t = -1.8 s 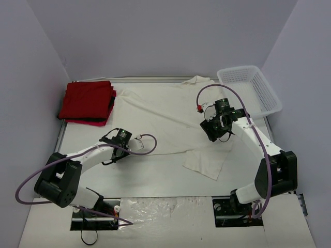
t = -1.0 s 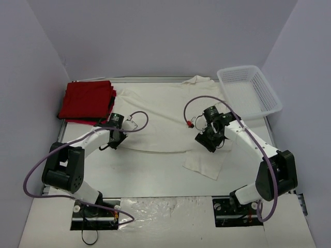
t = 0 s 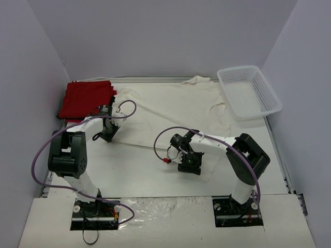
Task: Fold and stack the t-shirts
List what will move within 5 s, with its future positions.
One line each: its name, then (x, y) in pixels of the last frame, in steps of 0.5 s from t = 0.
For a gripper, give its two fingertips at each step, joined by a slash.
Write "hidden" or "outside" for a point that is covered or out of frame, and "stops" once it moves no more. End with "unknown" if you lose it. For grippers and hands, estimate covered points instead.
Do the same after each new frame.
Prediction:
white t-shirt: (173, 121) (173, 121) (173, 121) (173, 122) (173, 122) (173, 122) (172, 119) (171, 116) (170, 114) (169, 112) (169, 111)
robot's left gripper: (109, 142)/(109, 142) (109, 142)/(109, 142) (109, 142)/(109, 142) (109, 142)/(109, 142) (109, 142)/(109, 142) (110, 143)/(110, 143) (110, 146)/(110, 146) (108, 142)/(108, 142) (106, 141)/(106, 141) (108, 131)/(108, 131) (109, 130)/(109, 130)
robot's right gripper: (199, 175)/(200, 168) (196, 177)/(197, 170) (193, 179)/(194, 171) (194, 179)/(194, 172) (195, 174)/(195, 174) (195, 171)/(195, 171) (205, 146)/(205, 146) (204, 133)/(204, 133) (205, 120)/(205, 120) (201, 111)/(201, 111) (198, 112)/(198, 112)

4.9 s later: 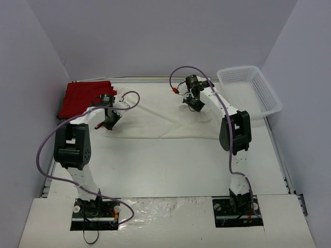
robot's left gripper: (109, 129)/(109, 129) (108, 126)/(108, 126) (105, 121)/(110, 125) (102, 122)/(109, 126) (103, 122)/(111, 127) (103, 124)/(111, 129) (103, 125)/(111, 130) (102, 124)/(111, 129) (103, 134)/(110, 141) (104, 132)/(109, 138) (107, 134)/(107, 134)
robot's right gripper: (198, 111)/(198, 111) (196, 109)/(197, 108) (199, 99)/(201, 96) (203, 105)/(203, 105) (197, 122)/(197, 122) (198, 115)/(198, 115) (202, 110)/(202, 110) (204, 107)/(205, 106) (213, 116)/(217, 114) (215, 129)/(218, 126) (214, 131)/(218, 128)

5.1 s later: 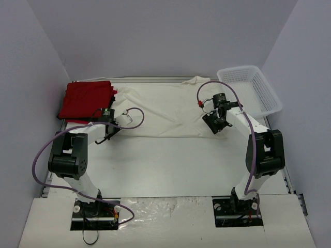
white t-shirt: (169, 110) (169, 110) (169, 111) (169, 111) (169, 112) (170, 119) (170, 127) (170, 129) stops
robot's left gripper: (107, 134)/(107, 134) (107, 136)/(107, 136) (107, 138)/(107, 138) (107, 138)/(107, 138) (107, 138)/(107, 138) (104, 143)/(104, 143) (101, 153)/(101, 153) (102, 157)/(102, 157) (101, 155)/(104, 160) (104, 125)/(109, 132) (108, 108)/(113, 112)
robot's right gripper: (214, 133)/(219, 129) (222, 140)/(227, 136) (224, 144)/(229, 140) (225, 140)/(225, 140) (226, 141)/(226, 141) (231, 145)/(231, 145) (236, 152)/(236, 152) (236, 156)/(236, 156) (233, 158)/(238, 154) (229, 132)/(234, 127) (223, 126)/(228, 122)

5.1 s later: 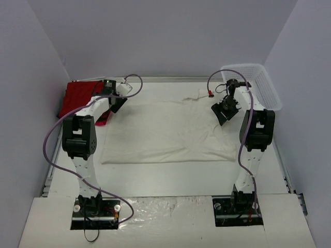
robot's left gripper: (108, 105)/(114, 110) (113, 100)/(118, 104) (117, 98)/(121, 102) (118, 99)/(120, 101) (118, 102)/(118, 102) (118, 104)/(118, 104) (118, 100)/(118, 100) (118, 102)/(118, 102) (119, 103)/(119, 103) (119, 107)/(119, 107) (120, 106)/(120, 106)
robot's right gripper: (221, 125)/(227, 122) (217, 124)/(223, 121) (216, 126)/(222, 122) (216, 126)/(222, 122) (217, 126)/(222, 122) (217, 124)/(222, 120) (214, 110)/(220, 106) (209, 96)/(215, 92) (202, 95)/(207, 92) (201, 90)/(208, 85) (200, 89)/(207, 85)

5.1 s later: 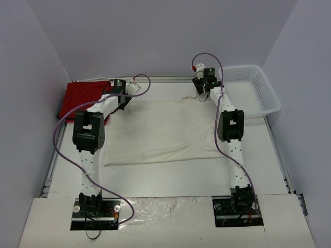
white t-shirt: (170, 130) (170, 130) (171, 129) (171, 129) (171, 129) (171, 129) (171, 129) (171, 129) (171, 130) (171, 135) (171, 138)
robot's left gripper: (121, 106)/(121, 106) (122, 108)/(122, 108) (122, 108)/(122, 108) (123, 108)/(123, 108) (123, 108)/(123, 108) (123, 107)/(123, 107) (119, 104)/(119, 104) (116, 103)/(116, 103) (112, 109)/(112, 109) (112, 118)/(112, 118) (112, 125)/(112, 125)
robot's right gripper: (200, 89)/(207, 85) (203, 90)/(209, 87) (204, 90)/(204, 90) (203, 92)/(209, 90) (203, 92)/(204, 91) (204, 91)/(204, 91) (205, 89)/(205, 89) (201, 86)/(201, 86) (208, 91)/(208, 91) (209, 106)/(209, 106) (210, 119)/(210, 119)

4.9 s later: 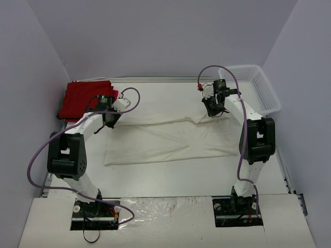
robot's left gripper: (112, 124)/(112, 124) (113, 128)/(113, 128) (111, 129)/(111, 129) (109, 130)/(110, 131) (105, 128)/(108, 132) (101, 126)/(106, 130) (98, 127)/(107, 133) (98, 131)/(108, 137) stops
robot's right gripper: (209, 116)/(209, 116) (211, 123)/(211, 123) (213, 128)/(213, 128) (213, 130)/(214, 129) (213, 130)/(216, 128) (210, 128)/(214, 125) (202, 138)/(204, 136) (199, 138)/(202, 136) (197, 136)/(199, 135) stops

